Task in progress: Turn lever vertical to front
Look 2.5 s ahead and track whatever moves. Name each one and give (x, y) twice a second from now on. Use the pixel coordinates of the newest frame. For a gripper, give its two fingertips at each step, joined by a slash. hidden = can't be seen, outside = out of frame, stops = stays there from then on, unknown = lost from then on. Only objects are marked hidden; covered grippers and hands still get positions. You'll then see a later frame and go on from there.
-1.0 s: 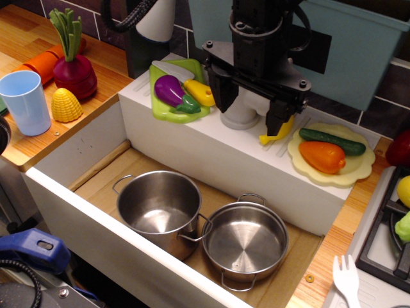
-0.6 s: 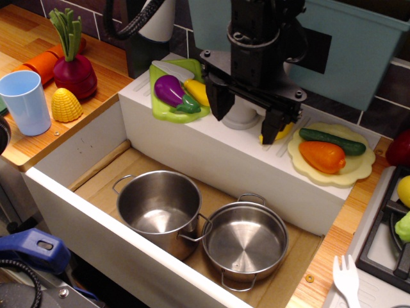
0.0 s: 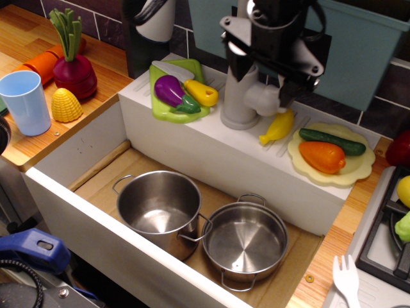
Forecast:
black robot gripper: (238, 81)/(283, 107) (261, 67)/(306, 90) (275, 73)/(306, 88) (271, 80)/(288, 87) (261, 101)/(275, 106) (247, 133)/(261, 136)

